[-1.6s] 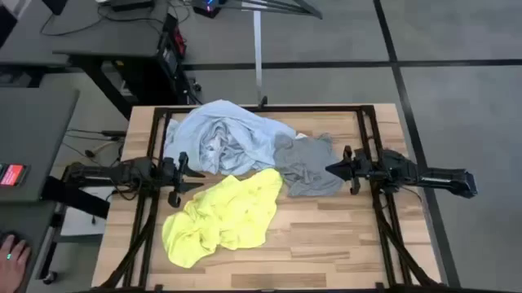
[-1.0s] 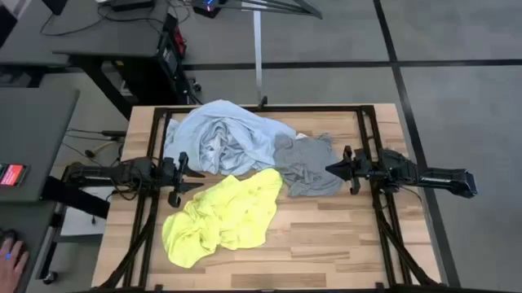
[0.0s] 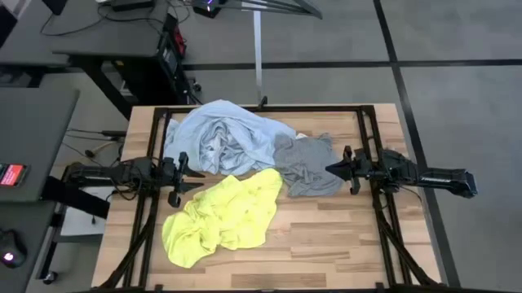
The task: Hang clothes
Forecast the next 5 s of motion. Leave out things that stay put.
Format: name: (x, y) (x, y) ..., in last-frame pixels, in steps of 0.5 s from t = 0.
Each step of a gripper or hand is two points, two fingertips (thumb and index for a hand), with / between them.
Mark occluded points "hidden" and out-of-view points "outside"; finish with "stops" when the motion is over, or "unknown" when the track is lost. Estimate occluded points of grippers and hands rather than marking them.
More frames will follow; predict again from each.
robot's left gripper: (206, 179)/(205, 185) (206, 179)/(205, 185) (206, 179)/(205, 185) (206, 179)/(205, 185) (206, 179)/(205, 185) (206, 179)/(205, 185) (206, 178)/(205, 184) (206, 174)/(206, 180) (206, 162)/(206, 168) (205, 156)/(206, 161) (202, 148)/(204, 153)
robot's right gripper: (325, 169)/(325, 169) (325, 169)/(325, 169) (325, 169)/(325, 169) (325, 169)/(325, 169) (325, 169)/(325, 169) (325, 169)/(325, 169) (325, 169)/(325, 169) (342, 126)/(342, 126) (326, 65)/(326, 65) (313, 2)/(314, 2) (301, 2)/outside

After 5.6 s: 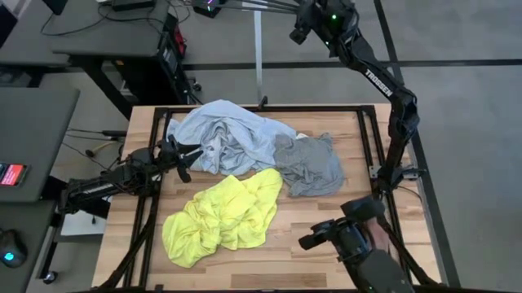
dark gray hanger: (266, 2) (261, 2) (254, 2) (254, 1) (254, 0) (255, 13) (257, 30) (258, 47) (252, 119) (251, 142) (250, 152)
hand on the right: (359, 232)/(367, 216) (361, 224)/(370, 208) (362, 220)/(372, 203) (362, 220)/(371, 203) (361, 220)/(370, 203) outside outside outside outside outside outside
robot's left gripper: (202, 147)/(203, 152) (201, 147)/(203, 152) (201, 147)/(203, 151) (201, 147)/(203, 151) (201, 147)/(203, 151) (201, 147)/(203, 152) (201, 147)/(203, 151) (201, 146)/(203, 151) (194, 139)/(196, 144) (205, 131)/(207, 135) (229, 111)/(230, 114)
robot's right gripper: (297, 8)/outside (303, 4)/outside (306, 4)/outside (309, 3)/outside (307, 4)/(310, 0) (311, 2)/outside (309, 12)/(312, 8) (315, 74)/(318, 70) (304, 129)/(305, 127) (296, 145)/(297, 143) (298, 67)/(305, 59)

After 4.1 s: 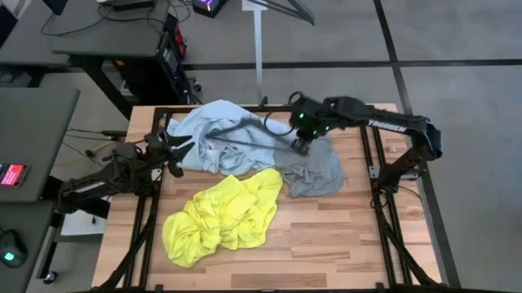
dark gray hanger: (251, 133) (250, 144) (250, 154) (249, 164) stops
dark gray hanger: (274, 2) (274, 2) (274, 2) (274, 2) (274, 2) (274, 2) (272, 3) (269, 8) (266, 13) (256, 47) (245, 106)
hand on the right: outside outside outside (369, 251)/(387, 233) (355, 248)/(374, 228) (343, 245)/(363, 224) (341, 240)/(360, 221) outside outside outside outside
robot's left gripper: (193, 137)/(195, 142) (209, 128)/(212, 132) (232, 101)/(233, 104) (220, 76)/(223, 78) (216, 72)/(219, 75) (216, 72)/(219, 75) (216, 72)/(219, 75) (216, 71)/(219, 74) (217, 72)/(220, 75) (215, 76)/(217, 81) (209, 103)/(213, 108)
robot's right gripper: (297, 137)/(297, 136) (293, 137)/(295, 134) (305, 47)/(314, 38) (316, 22)/(323, 14) (304, 25)/(312, 16) (295, 24)/(303, 15) (297, 20)/(301, 16) (301, 16)/(302, 15) (314, 22)/(315, 20) (298, 69)/(298, 67) (273, 124)/(273, 124)

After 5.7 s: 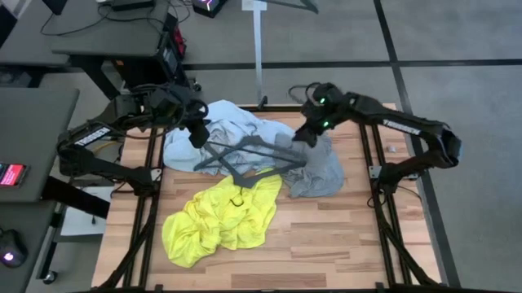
dark gray hanger: (277, 0) (277, 0) (277, 0) (277, 0) (277, 0) (277, 0) (278, 0) (278, 0) (276, 0) (261, 12) (242, 55)
hand on the right: outside outside (378, 244)/(394, 225) (359, 229)/(374, 210) (354, 227)/(368, 208) (357, 229)/(371, 210) (364, 230)/(378, 212) (373, 240)/(388, 221) (387, 261)/(402, 240) (387, 286)/(400, 271) outside
robot's left gripper: (207, 115)/(210, 120) (218, 117)/(220, 122) (209, 87)/(212, 91) (207, 84)/(209, 87) (206, 84)/(209, 87) (206, 83)/(209, 87) (206, 83)/(209, 86) (206, 81)/(209, 84) (206, 82)/(209, 85) (200, 80)/(204, 84) (195, 81)/(199, 86)
robot's right gripper: (292, 139)/(295, 133) (301, 68)/(306, 61) (323, 6)/outside (308, 9)/(313, 3) (302, 12)/(306, 6) (304, 7)/(305, 6) (304, 7)/(305, 6) outside (322, 2)/(322, 1) (317, 16)/(318, 14) (303, 40)/(304, 39)

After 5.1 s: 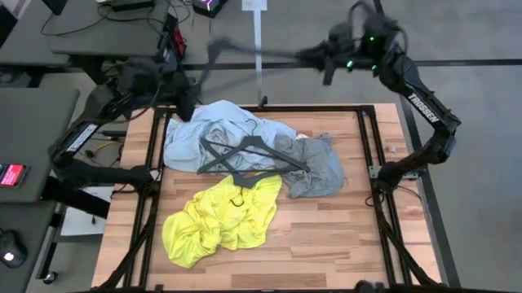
dark gray hanger: (238, 65) (230, 126) (229, 147) (229, 152) stops
neon yellow shirt: (223, 216) (223, 216) (223, 216) (223, 216) (223, 216) (223, 216) (223, 216) (223, 216) (224, 213) (230, 211) (232, 209)
robot's left gripper: (193, 88)/(197, 93) (185, 123)/(188, 128) (191, 141)/(194, 146) (196, 185)/(197, 190) (204, 238)/(204, 244) (199, 231)/(203, 235) (197, 233)/(202, 237) (196, 234)/(197, 234) (209, 217)/(209, 217) (216, 185)/(216, 185) (219, 174)/(219, 174)
robot's right gripper: (295, 57)/(295, 55) (264, 111)/(264, 110) (274, 149)/(278, 145) (277, 158)/(282, 148) (289, 201)/(289, 188) (291, 221)/(291, 208) (292, 221)/(292, 208) (290, 219)/(291, 206) (279, 209)/(277, 194) (252, 199)/(251, 184) (231, 205)/(232, 193)

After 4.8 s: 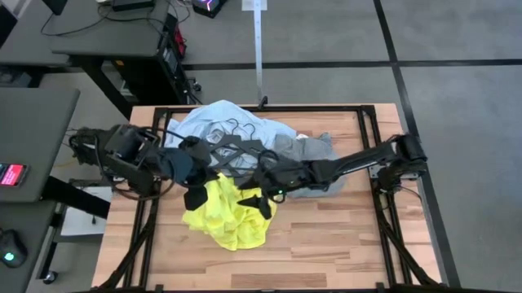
robot's left gripper: (218, 176)/(218, 176) (220, 176)/(220, 176) (207, 185)/(207, 185) (223, 183)/(223, 183) (227, 193)/(231, 197) (229, 196)/(235, 198) (230, 199)/(236, 201) (229, 206)/(234, 209) (212, 208)/(212, 208) (206, 204)/(206, 204) (190, 208)/(190, 208)
robot's right gripper: (237, 203)/(237, 190) (235, 197)/(235, 196) (268, 171)/(268, 171) (282, 178)/(282, 178) (284, 178)/(284, 178) (284, 179)/(284, 179) (285, 181)/(285, 181) (285, 181)/(285, 181) (284, 181)/(284, 180) (278, 191)/(278, 190) (267, 155)/(271, 148)

